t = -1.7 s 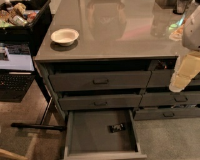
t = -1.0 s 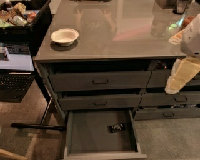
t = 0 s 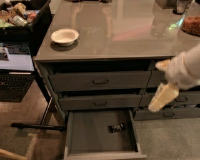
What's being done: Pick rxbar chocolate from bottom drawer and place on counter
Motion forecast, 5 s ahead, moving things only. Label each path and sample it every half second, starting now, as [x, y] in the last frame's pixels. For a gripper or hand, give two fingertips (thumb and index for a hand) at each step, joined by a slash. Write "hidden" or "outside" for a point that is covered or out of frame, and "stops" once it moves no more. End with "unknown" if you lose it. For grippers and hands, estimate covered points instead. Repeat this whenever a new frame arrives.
robot gripper: [156, 65]/[152, 109] [157, 70]/[151, 113] [152, 78]/[145, 118] [144, 86]/[136, 124] [136, 95]/[127, 129] [130, 98]/[121, 130] [128, 99]/[120, 130] [126, 101]/[119, 129] [125, 104]/[120, 130] [124, 108]/[122, 132] [123, 110]/[123, 134]

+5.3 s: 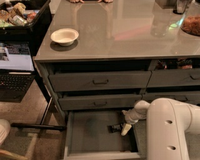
black rxbar chocolate bar: [117, 128] [117, 128] [117, 128] [117, 128] [117, 128] [117, 128] [117, 127] [118, 123] stops
robot gripper: [123, 111]/[123, 135] [120, 112]/[121, 136] [119, 113]/[120, 136] [118, 114]/[119, 136] [118, 116]/[119, 136] [117, 118]/[118, 135] [116, 122]/[117, 131] [117, 122]/[117, 126] stops
human hand on the left: [84, 2]/[78, 2] [84, 2]/[78, 2] [84, 2]/[78, 2] [84, 2]/[77, 2] outside outside outside outside outside [79, 1]/[75, 0] [80, 2]/[74, 2]

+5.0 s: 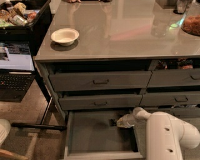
black rxbar chocolate bar: [118, 122] [118, 122] [118, 122] [118, 122] [118, 122] [118, 123] [118, 124] [119, 123] [119, 123] [122, 123] [129, 123]
robot gripper: [117, 122]/[117, 126] [116, 120]/[117, 127] [116, 114]/[118, 132] [117, 113]/[118, 134] [117, 112]/[118, 134] [116, 117]/[117, 132] [116, 120]/[116, 128] [116, 119]/[116, 126] [117, 119]/[117, 126] [119, 119]/[120, 127] [125, 120]/[126, 128]

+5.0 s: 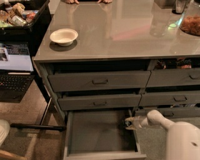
black rxbar chocolate bar: [129, 123] [111, 115] [105, 112] stops
robot gripper: [125, 120]/[126, 128] [131, 124]/[131, 127] [136, 124]/[136, 126] [135, 123]/[136, 126] [136, 124]/[136, 126] [135, 121]/[137, 131] [136, 110]/[143, 141] [138, 110]/[145, 141] [143, 108]/[151, 143] [150, 107]/[160, 145] [159, 106]/[171, 148]
human hand on the left: [78, 3]/[72, 3] [79, 3]/[73, 3] [79, 3]/[73, 3] [79, 3]/[73, 3] [79, 3]/[73, 3] [82, 2]/[76, 1] [84, 2]/[77, 2] stops
human hand on the right: [98, 2]/[105, 3] [98, 2]/[105, 3] [98, 2]/[106, 3] [98, 2]/[105, 3] [98, 2]/[106, 3] [103, 1]/[110, 1] [104, 1]/[111, 3] stops

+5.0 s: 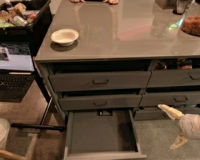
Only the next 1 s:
robot gripper: [159, 106]/[171, 148] [160, 105]/[173, 148] [166, 102]/[177, 146]

